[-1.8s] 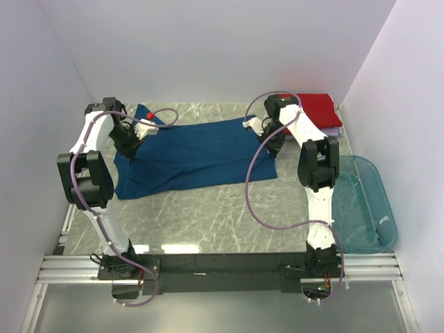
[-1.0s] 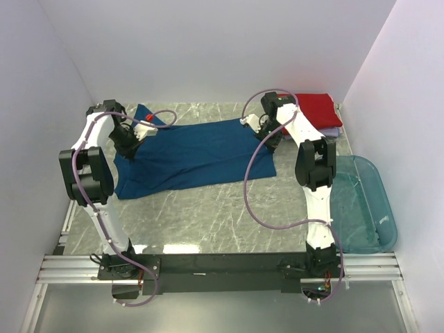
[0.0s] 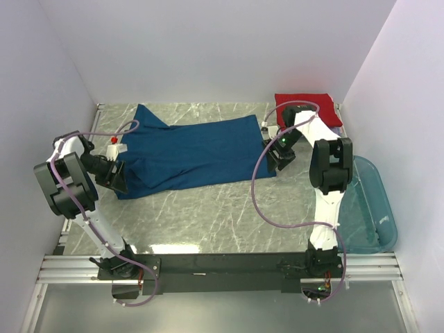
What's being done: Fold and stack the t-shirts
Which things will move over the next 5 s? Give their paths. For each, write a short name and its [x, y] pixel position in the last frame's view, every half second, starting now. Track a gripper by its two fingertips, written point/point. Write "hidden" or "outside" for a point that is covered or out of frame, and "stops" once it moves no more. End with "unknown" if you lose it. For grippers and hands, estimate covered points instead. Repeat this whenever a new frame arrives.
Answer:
dark blue t-shirt: [192, 154] [192, 154] [192, 154] [195, 157] [201, 172] stops
robot's left gripper: [119, 190]/[128, 191] [120, 191]/[129, 193] [119, 189]/[119, 189] [119, 204]/[119, 204] [117, 211]/[119, 212] [130, 178]/[135, 182] [154, 204]/[159, 208] [157, 205]/[159, 207] [159, 186]/[159, 186] [166, 165]/[167, 166] [162, 152]/[168, 159]
robot's right gripper: [269, 173]/[278, 170] [269, 174]/[274, 173] [274, 175]/[274, 175] [279, 179]/[279, 179] [288, 198]/[288, 197] [279, 183]/[289, 179] stops

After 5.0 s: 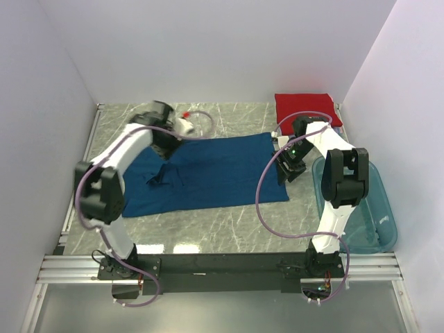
robot's left gripper: [162, 152]/[168, 159] [148, 196]/[150, 197] [148, 160]/[153, 163] [138, 188]/[144, 191] [131, 206]/[137, 208] [129, 145]/[140, 150] [136, 137]/[147, 138] [138, 135]/[149, 135] [148, 132]/[156, 133] [151, 131]/[155, 132] [155, 132]/[155, 132]
robot's right gripper: [279, 184]/[288, 182] [280, 183]/[284, 182] [277, 183]/[280, 182] [279, 190]/[282, 189] [282, 206]/[285, 204] [270, 149]/[278, 145] [266, 147]/[274, 143] [266, 146]/[271, 143] [267, 147]/[269, 145] stops

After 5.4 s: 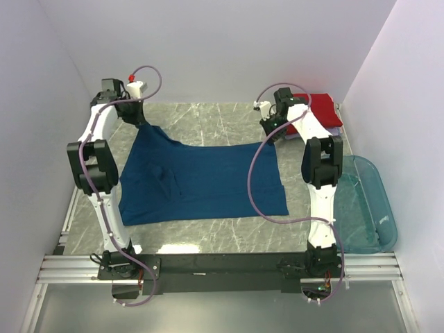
dark blue t-shirt: [198, 180] [199, 182] [200, 183] [201, 190] [203, 192] [202, 190] [201, 194] stops
robot's left gripper: [146, 122]/[146, 122] [140, 134]/[140, 134] [136, 142]/[136, 142] [137, 169]/[137, 169] [139, 190]/[139, 190] [132, 167]/[132, 167] [134, 187]/[134, 187] [131, 165]/[139, 168] [151, 162]/[159, 165] [155, 161]/[165, 164] [163, 166]/[164, 167]
robot's right gripper: [269, 144]/[269, 144] [273, 147]/[273, 147] [275, 144]/[275, 144] [277, 156]/[277, 156] [277, 159]/[277, 159] [277, 150]/[277, 150] [278, 175]/[279, 173] [272, 160]/[276, 154] [272, 176]/[276, 172] stops

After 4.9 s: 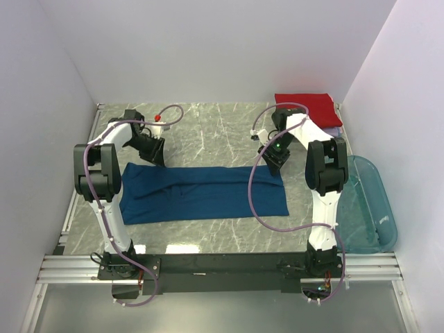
robot's left gripper: [161, 165]/[165, 166] [162, 175]/[162, 175] [160, 203]/[165, 208] [139, 182]/[147, 188] [144, 197]/[147, 200] [141, 201]/[141, 201] [146, 184]/[146, 184] [149, 182]/[149, 182] [147, 182]/[147, 182] [145, 189]/[145, 189] [139, 197]/[139, 197]
robot's right gripper: [272, 175]/[276, 171] [272, 175]/[276, 171] [266, 164]/[270, 159] [234, 174]/[236, 168] [214, 173]/[216, 170] [211, 175]/[213, 173] [195, 185]/[200, 176] [169, 209]/[173, 196] [171, 212]/[174, 205] [175, 208]/[175, 208] [178, 209]/[178, 209]

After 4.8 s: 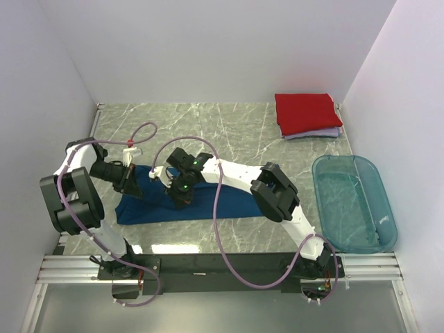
robot's left gripper: [143, 196]/[143, 196] [138, 201]/[138, 201] [138, 208]/[138, 208] [138, 182]/[138, 182] [141, 181]/[142, 181] [132, 167]/[136, 167] [127, 171]/[133, 170] [122, 174]/[131, 171] [124, 176]/[133, 173] [130, 171]/[130, 171] [125, 174]/[125, 174]
robot's right gripper: [177, 209]/[177, 209] [178, 209]/[178, 209] [179, 210]/[179, 210] [174, 188]/[174, 188] [181, 187]/[181, 186] [202, 172]/[206, 168] [248, 170]/[253, 167] [266, 165]/[272, 159] [272, 169]/[275, 165] [274, 168]/[274, 168] [278, 161]/[278, 161]

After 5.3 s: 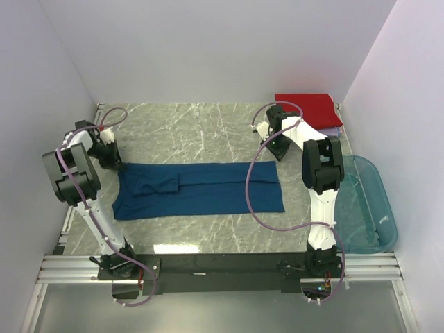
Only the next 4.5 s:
dark blue t-shirt: [198, 189] [194, 178] [194, 178] [196, 182] [198, 187] [190, 169] [190, 168] [188, 174] [191, 180] [193, 167]
robot's left gripper: [126, 169]/[126, 169] [121, 134]/[134, 133] [109, 142]/[130, 140] [122, 168]/[143, 164] [144, 173]/[156, 172] [152, 123]/[170, 123] [141, 116]/[161, 115] [147, 135]/[164, 134] [180, 147]/[192, 148] [192, 126]/[205, 127]
robot's right gripper: [279, 161]/[279, 161] [274, 162]/[280, 157] [252, 169]/[255, 165] [263, 187]/[264, 184] [263, 210]/[265, 206] [260, 196]/[263, 191] [226, 201]/[227, 198] [219, 220]/[220, 218] [222, 220]/[224, 213] [236, 200]/[241, 194]

